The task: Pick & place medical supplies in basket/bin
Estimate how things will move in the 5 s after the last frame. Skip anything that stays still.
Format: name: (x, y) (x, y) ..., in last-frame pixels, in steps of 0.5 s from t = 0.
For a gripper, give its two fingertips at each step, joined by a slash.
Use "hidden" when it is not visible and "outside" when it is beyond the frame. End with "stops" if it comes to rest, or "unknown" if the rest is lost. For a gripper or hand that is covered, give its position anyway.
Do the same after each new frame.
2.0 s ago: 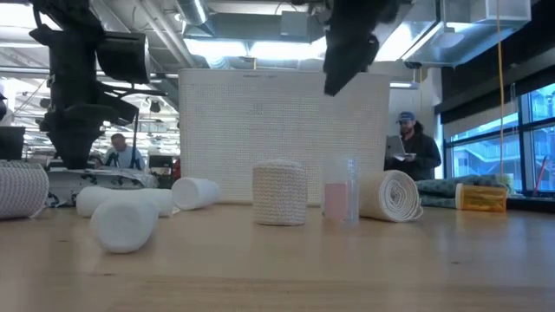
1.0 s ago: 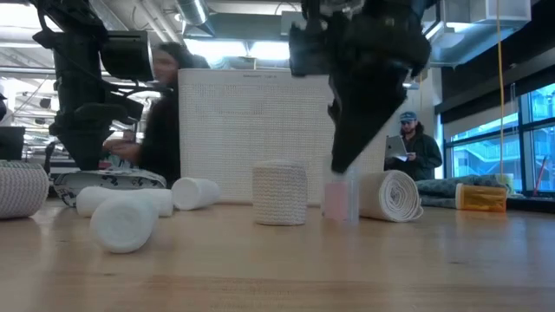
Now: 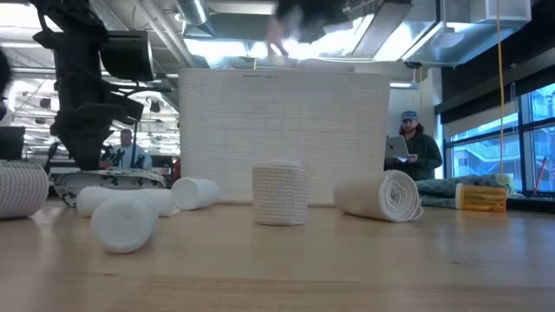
robot's left gripper: (91, 177)/(91, 177) (94, 177)/(94, 177) (98, 176)/(99, 176) (109, 174)/(109, 174) stops
robot's right gripper: (280, 21)/(285, 34) (291, 43)/(297, 48) (307, 130)/(312, 132) (306, 166)/(312, 166) (306, 168)/(314, 169) (306, 168)/(313, 169) (304, 167)/(313, 169) (297, 134)/(309, 139) (284, 45)/(296, 58) outside/(351, 12) (397, 56)/(418, 64)

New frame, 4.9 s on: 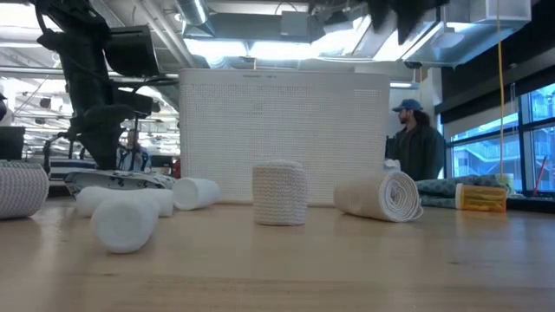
orange pill bottle: (480, 198) (480, 198) (480, 198) (480, 198) (480, 198) (480, 198) (477, 198) (476, 195) (443, 139) (370, 19) hidden
robot's left gripper: (112, 174)/(112, 174) (113, 174)/(113, 174) (134, 168)/(134, 168) (133, 168)/(133, 168) (133, 168)/(133, 168) (134, 168)/(134, 168) (134, 168)/(134, 168) (133, 167)/(135, 166) (158, 93)/(161, 81) outside outside
robot's right gripper: (380, 36)/(403, 48) (460, 89)/(482, 89) (456, 152)/(488, 149) (447, 171)/(469, 164) (445, 166)/(471, 162) (466, 182)/(492, 176) (473, 207)/(496, 202) (480, 206)/(492, 205) (458, 159)/(469, 164) outside/(348, 0) outside

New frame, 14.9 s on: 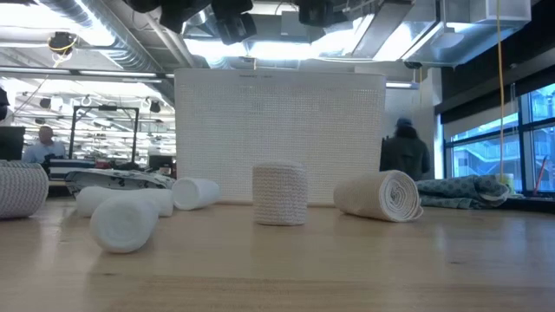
robot's left gripper: outside outside (282, 13)/outside (265, 87)/(269, 78) (261, 133)/(266, 131) (261, 158)/(264, 159) (264, 163)/(267, 164) (269, 162)/(273, 163) (270, 163)/(274, 162) (275, 136)/(281, 134) (278, 58)/(285, 46)
robot's right gripper: outside outside outside/(335, 19) (344, 37)/(362, 52) (349, 48)/(367, 60) (352, 54)/(371, 64) (352, 54)/(371, 64) (352, 53)/(370, 64) (351, 53)/(370, 64) (347, 49)/(365, 61) (343, 43)/(360, 56)

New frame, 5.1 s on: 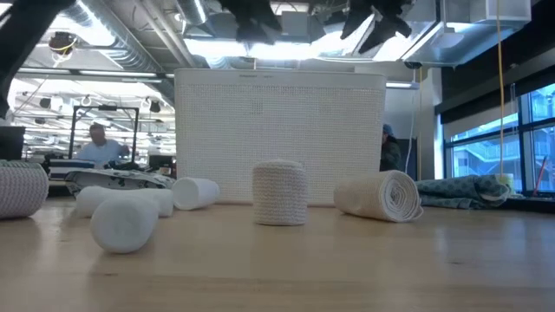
long beige bandage roll: (377, 196) (377, 196) (377, 196) (377, 196) (377, 196) (377, 196) (377, 196) (365, 195) (343, 107) (304, 75) (273, 49)
robot's left gripper: (274, 42)/(280, 29) (242, 14)/outside (180, 7)/outside (166, 5)/outside (166, 8)/outside (165, 12)/outside (166, 14)/outside (166, 17)/outside stops
robot's right gripper: (342, 38)/(359, 52) (341, 1)/(357, 20) (330, 12)/(346, 32) (368, 93)/(389, 99) (350, 148)/(389, 147) (354, 197)/(396, 186) (364, 227)/(404, 214) (367, 226)/(386, 220) (361, 126)/(367, 130) outside/(303, 3) (265, 88)/(268, 90)

